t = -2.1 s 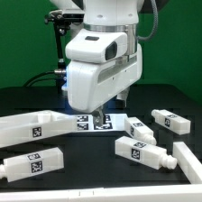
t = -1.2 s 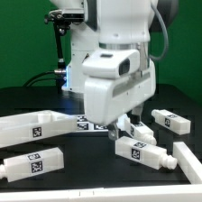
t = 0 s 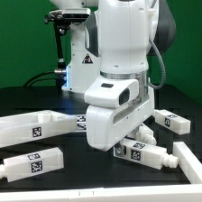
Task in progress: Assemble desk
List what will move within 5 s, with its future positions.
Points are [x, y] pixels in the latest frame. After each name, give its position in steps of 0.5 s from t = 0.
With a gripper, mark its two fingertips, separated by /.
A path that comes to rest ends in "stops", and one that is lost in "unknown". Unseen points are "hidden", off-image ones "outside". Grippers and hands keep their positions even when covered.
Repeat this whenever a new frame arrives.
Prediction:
white desk leg: [145, 153] [135, 138] [125, 123] [110, 113] [109, 115] [102, 127] [103, 131] stops
gripper: [121, 155]/[131, 147] [108, 131]/[117, 127] [106, 122]/[115, 118] [98, 111]/[109, 109] [96, 112]/[107, 110] [90, 123]/[102, 122] [90, 125]/[106, 123] [98, 109]/[125, 105] [127, 125]/[153, 121] [127, 129]/[151, 125] [132, 125]/[143, 123]

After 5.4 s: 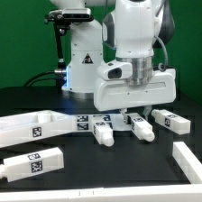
gripper: [131, 123]/[142, 122] [126, 117]/[140, 115] [104, 101]/[130, 96] [86, 97]/[113, 93] [78, 101]/[106, 95] [49, 101]/[77, 97] [46, 100]/[71, 99] [37, 98]/[54, 101] [13, 100]/[25, 103] [14, 101]/[27, 103] [15, 101]/[28, 104]

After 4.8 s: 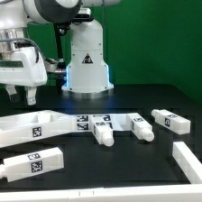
white desk top: [25, 127] [25, 127] [25, 127] [25, 127] [25, 127] [26, 126] [27, 128] [29, 133] stops
gripper: [15, 101]/[29, 104] [8, 100]/[21, 102] [12, 100]/[24, 102] outside/[13, 102] outside/[14, 105] outside/[4, 124] outside/[7, 120] outside/[9, 120] outside/[9, 123] [16, 123]/[23, 126] [20, 125]/[20, 125]

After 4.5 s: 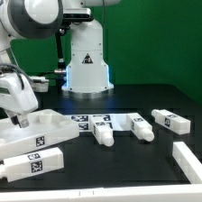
white desk top: [30, 133] [30, 133] [30, 133] [30, 133] [24, 129] [18, 126] [16, 124] [15, 124] stops
gripper: [16, 123]/[23, 126] [20, 125]/[20, 125] [18, 115]/[18, 115] [15, 113]/[15, 113] [19, 120]/[20, 122] [13, 116]/[21, 122] [13, 112]/[20, 117] [12, 114]/[19, 121] [12, 115]/[19, 121] [11, 116]/[19, 122] [12, 105]/[15, 111]

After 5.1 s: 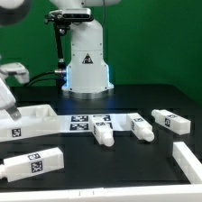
white desk top: [14, 123] [14, 123] [14, 123] [18, 116] [45, 97] [70, 94] [82, 97] [115, 108] [128, 115] [133, 123] [127, 132]
gripper: [12, 106]/[15, 113] [22, 124]/[27, 134] [23, 126]/[28, 134] [24, 126]/[24, 127] [56, 106]/[56, 106] [65, 107]/[65, 108] [99, 108]/[99, 109] [132, 119]/[133, 121] [148, 131]/[148, 133] [159, 147]/[161, 149] [149, 154]/[150, 156]

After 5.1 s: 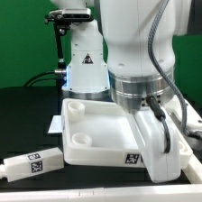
white desk top: [125, 134] [125, 145] [127, 146] [128, 150] [127, 160] [126, 168] stops
gripper: [147, 158]/[148, 161] [151, 176]/[152, 179] [151, 177]/[152, 179] [153, 178]/[154, 180] [151, 174]/[155, 186] [148, 165]/[159, 196] [150, 136]/[161, 164] [161, 125]/[175, 151] [157, 115]/[182, 135] [174, 114]/outside [171, 115]/outside

